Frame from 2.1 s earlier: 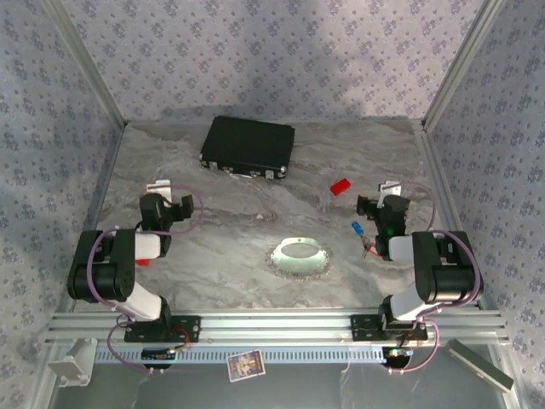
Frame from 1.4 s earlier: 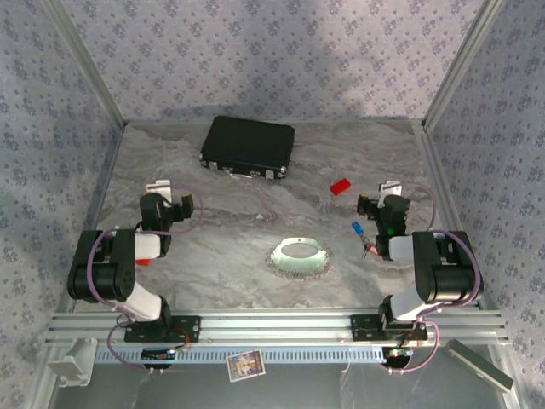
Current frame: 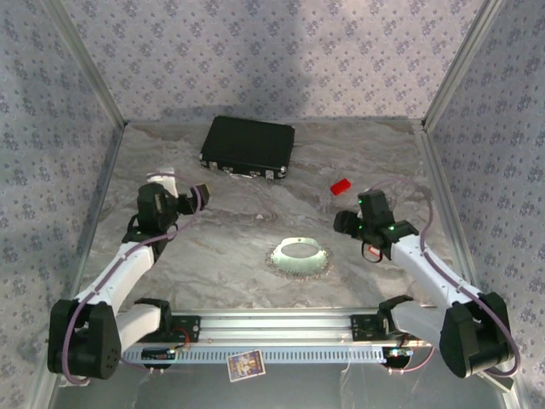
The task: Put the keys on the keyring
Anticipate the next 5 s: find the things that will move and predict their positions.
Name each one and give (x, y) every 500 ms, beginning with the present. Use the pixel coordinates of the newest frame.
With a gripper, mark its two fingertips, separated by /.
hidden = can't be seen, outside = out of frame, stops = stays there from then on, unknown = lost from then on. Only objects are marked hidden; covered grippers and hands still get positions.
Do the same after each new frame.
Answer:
metal keyring plate with small rings: (299, 258) (299, 258) (299, 258) (296, 259) (284, 262) (283, 262) (283, 262) (283, 262) (284, 253) (299, 229) (290, 240)
robot's left gripper: (176, 189)/(203, 186) (224, 214)/(248, 215) (224, 211)/(248, 212) (224, 211)/(248, 212) (223, 210)/(247, 211) (222, 209)/(247, 210) (221, 209)/(246, 209) (220, 208)/(245, 208) (214, 202)/(240, 206) (217, 178)/(240, 192) (249, 193)/(258, 205)
robot's right gripper: (340, 221)/(358, 227) (320, 239)/(331, 240) (322, 244)/(330, 244) (321, 245)/(322, 245) (305, 243)/(305, 243) (299, 243)/(303, 242) (298, 243)/(303, 243) (300, 244)/(301, 244) (299, 232)/(299, 231) (296, 217)/(296, 216) (298, 225)/(298, 225)

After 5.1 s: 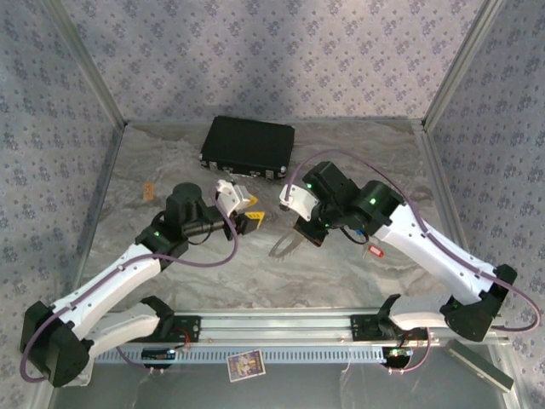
metal keyring plate with small rings: (288, 242) (288, 256) (283, 244) (281, 255) (276, 257) (277, 252) (278, 263) stops
robot's left gripper: (257, 201)/(264, 214) (277, 229)/(279, 240) (276, 234)/(278, 247) (273, 239)/(274, 247) (275, 244)/(276, 248) (276, 246)/(277, 248) (276, 252)/(276, 252) (277, 248)/(277, 248) (278, 246)/(278, 246) (279, 249)/(279, 249) (279, 251)/(279, 251)
robot's right gripper: (297, 226)/(297, 226) (289, 238)/(289, 238) (287, 241)/(287, 241) (284, 241)/(284, 241) (279, 245)/(279, 244) (276, 246)/(276, 245) (284, 249)/(285, 238) (293, 251)/(295, 240) (292, 254)/(294, 243) (283, 253)/(284, 245) (279, 250)/(279, 250)

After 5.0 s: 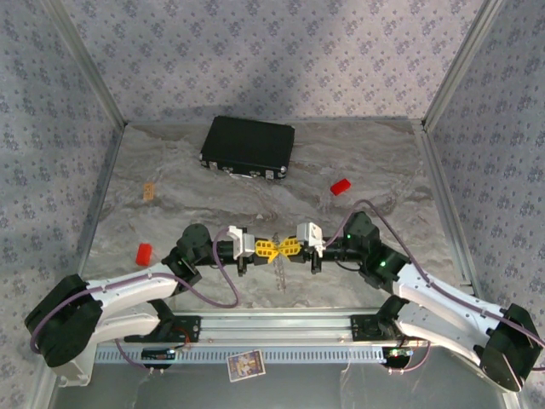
robot's right gripper: (279, 250)/(279, 250) (279, 247)/(279, 247) (275, 250)/(275, 250) (277, 252)/(277, 243) (279, 252)/(280, 244) (277, 248)/(277, 247) (278, 250)/(278, 250) (283, 254)/(283, 244) (278, 249)/(279, 247) (278, 251)/(278, 251) (287, 246)/(291, 231)

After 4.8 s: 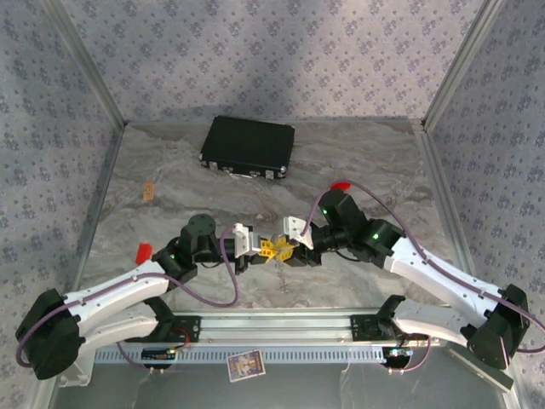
metal keyring plate with small rings: (279, 262) (276, 255) (278, 256) (277, 256) (278, 253) (278, 251) (275, 249) (276, 247) (276, 250) stops
robot's left gripper: (277, 251)/(277, 251) (276, 243)/(276, 244) (275, 242)/(275, 242) (275, 242)/(275, 242) (276, 241)/(276, 242) (274, 236)/(274, 236) (271, 232)/(271, 232) (271, 232)/(271, 232) (272, 237)/(272, 237) stops
robot's right gripper: (278, 257)/(278, 248) (318, 223)/(331, 218) (352, 229)/(365, 232) (358, 230)/(367, 232) (364, 234)/(364, 234) (335, 222)/(335, 222) (300, 227)/(300, 227) (289, 239)/(289, 238) (285, 236)/(285, 235) (282, 230)/(283, 230) (279, 233)/(280, 233)

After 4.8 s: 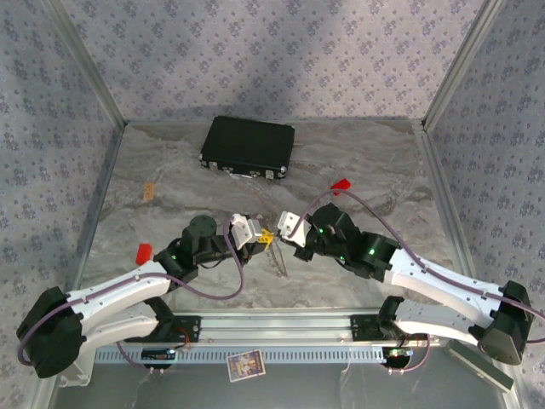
robot's right gripper: (280, 232)/(280, 232) (278, 235)/(278, 235) (279, 235)/(279, 235) (280, 235)/(281, 235) (280, 234)/(280, 234) (279, 235)/(279, 235) (281, 235)/(281, 235) (280, 236)/(280, 235) (279, 239)/(279, 238) (276, 248)/(278, 239) (292, 244)/(296, 233)

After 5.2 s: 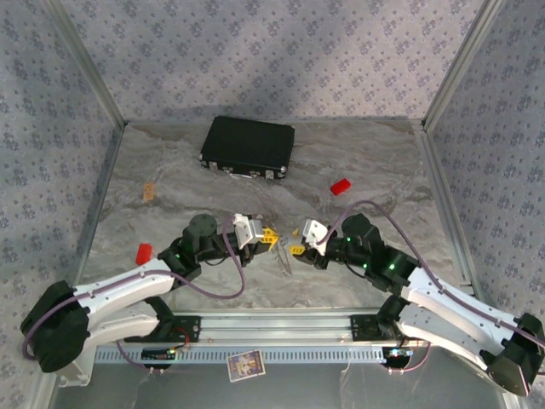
key with blue tag: (284, 242) (284, 245) (285, 248) (285, 251) (285, 252) (284, 253) (283, 251) (282, 248) stops
robot's right gripper: (289, 247)/(293, 235) (285, 253)/(287, 245) (280, 251)/(280, 251) (288, 250)/(290, 241) (289, 247)/(290, 241) (285, 246)/(286, 241) (283, 246)/(283, 245) (284, 242)/(284, 242) (285, 245)/(287, 236) (289, 251)/(292, 240) (286, 252)/(288, 241)

